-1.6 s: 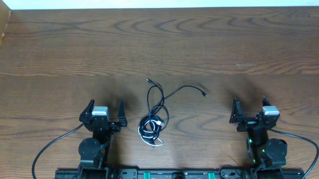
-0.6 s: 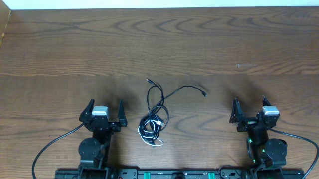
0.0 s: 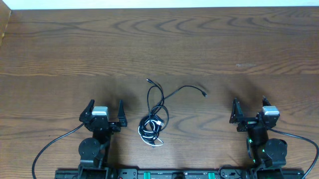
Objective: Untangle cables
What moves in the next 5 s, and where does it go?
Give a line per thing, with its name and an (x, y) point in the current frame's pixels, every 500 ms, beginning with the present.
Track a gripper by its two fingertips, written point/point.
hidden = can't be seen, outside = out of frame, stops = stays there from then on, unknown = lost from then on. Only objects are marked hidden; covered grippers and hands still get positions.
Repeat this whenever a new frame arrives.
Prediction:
robot's left gripper: (95, 100)/(121, 101) (95, 100)/(121, 101) (95, 100)/(121, 101) (95, 100)/(121, 101) (95, 100)/(121, 101) (96, 102)/(122, 103) (98, 101)/(123, 102) (100, 100)/(125, 101) (103, 100)/(127, 101) (103, 98)/(128, 100) (103, 95)/(128, 97)

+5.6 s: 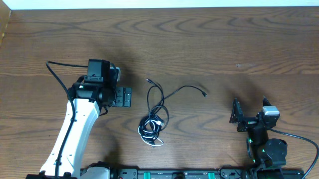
robot's left gripper: (105, 95)/(129, 97) (105, 95)/(129, 97) (107, 95)/(131, 97) (117, 96)/(140, 100) (119, 106)/(142, 110) (119, 121)/(140, 123) (124, 122)/(143, 124) (131, 125)/(150, 129) (131, 129)/(148, 132) (132, 125)/(149, 128) (131, 121)/(148, 124)

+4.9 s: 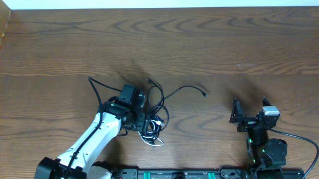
black cable: (158, 112) (158, 113) (157, 112) (166, 95) (176, 78) (183, 78) (185, 81) (183, 81) (182, 80) (178, 74) (178, 72)
white cable: (151, 132) (150, 132) (147, 129) (153, 106) (160, 84) (170, 75) (174, 79) (174, 81) (174, 80) (170, 75) (170, 74)
robot's left gripper: (131, 121)/(148, 125) (132, 125)/(146, 128) (140, 122)/(141, 122) (147, 96)/(148, 97) (151, 72)/(152, 73) (163, 65)/(164, 67) (167, 68)/(168, 70) (167, 70)/(168, 71) (166, 69)/(168, 71) (160, 66)/(162, 67) (160, 65)/(162, 66)
robot's right gripper: (235, 100)/(262, 99) (235, 100)/(262, 99) (235, 100)/(262, 99) (235, 100)/(262, 99) (235, 100)/(262, 99) (234, 98)/(260, 92) (229, 78)/(255, 71) (208, 75)/(224, 62) (208, 74)/(221, 63) stops

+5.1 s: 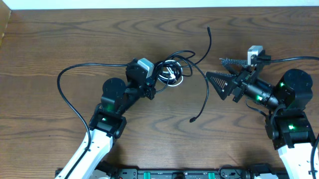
black cable: (177, 71) (176, 69) (175, 65) (171, 57) (163, 52) (156, 50) (163, 52) (174, 56) (177, 57) (175, 55) (178, 52)
white cable: (170, 74) (171, 73) (172, 69) (172, 64) (171, 61) (170, 59) (176, 63) (187, 69) (189, 69) (187, 70) (190, 68)
robot's left gripper: (160, 65)/(162, 66) (160, 64)/(162, 65) (160, 63)/(162, 64) (160, 56)/(162, 57) (160, 55)/(161, 55) (160, 55)/(161, 55) (167, 58)/(167, 58) (178, 65)/(179, 66) (181, 67)/(181, 67) (179, 66)/(180, 66) (175, 64)/(188, 70)
robot's right gripper: (207, 74)/(221, 63) (207, 74)/(221, 64) (207, 75)/(220, 64) (205, 73)/(219, 64) (198, 87)/(209, 68) (197, 89)/(207, 67) (192, 89)/(202, 66) (192, 81)/(204, 60) (186, 84)/(196, 64) (190, 72)/(190, 72) (194, 69)/(194, 68)

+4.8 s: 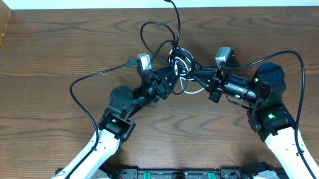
black cable: (173, 54) (186, 49) (186, 55) (187, 57) (186, 57) (186, 57) (185, 56) (184, 55) (180, 57) (172, 68) (171, 76)
white cable: (185, 71) (197, 63) (198, 70) (199, 70) (199, 71) (199, 72) (198, 72) (198, 72) (197, 73) (196, 77) (200, 74)
robot's left gripper: (179, 65)/(182, 66) (167, 61)/(180, 70) (160, 58)/(172, 69) (160, 56)/(172, 72) (140, 42)/(160, 53) (132, 36)/(153, 47) (136, 39)/(137, 39) (118, 33)/(119, 34) (92, 37)/(93, 36) (32, 62)/(33, 61) outside
robot's right gripper: (190, 72)/(190, 72) (203, 66)/(203, 66) (204, 72)/(204, 72) (205, 73)/(205, 73) (205, 74)/(205, 74) (205, 74)/(205, 74) (205, 74)/(205, 74) (205, 74)/(205, 74) (205, 74)/(205, 74) (204, 75)/(204, 75) (210, 70)/(210, 70)

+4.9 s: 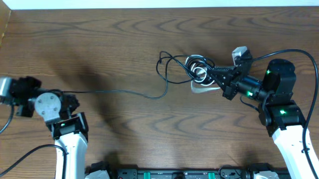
black cable: (170, 76) (174, 75) (178, 74) (187, 68) (191, 61) (178, 56) (166, 62) (163, 64) (162, 64) (159, 59) (158, 56)
white cable: (199, 75) (200, 73) (202, 72) (208, 70) (208, 63) (196, 60) (186, 66) (182, 69) (179, 70) (177, 64) (177, 62)
robot's left gripper: outside (10, 89)/(28, 63) (86, 63)/(112, 55) (144, 56)/(164, 67) (171, 80)/(179, 93) (176, 85)/(180, 92) (175, 77)/(179, 83) (175, 73)/(179, 80) (175, 72)/(179, 78) (170, 65)/(172, 67) (169, 62)/(169, 63)
robot's right gripper: (209, 71)/(209, 71) (210, 70)/(210, 70) (210, 71)/(210, 71) (217, 70)/(218, 70) (218, 62)/(218, 62) (209, 57)/(209, 57) (195, 67)/(195, 67) (194, 72)/(194, 72) (193, 73)/(193, 73) (189, 66)/(189, 66) (183, 67)/(185, 64)

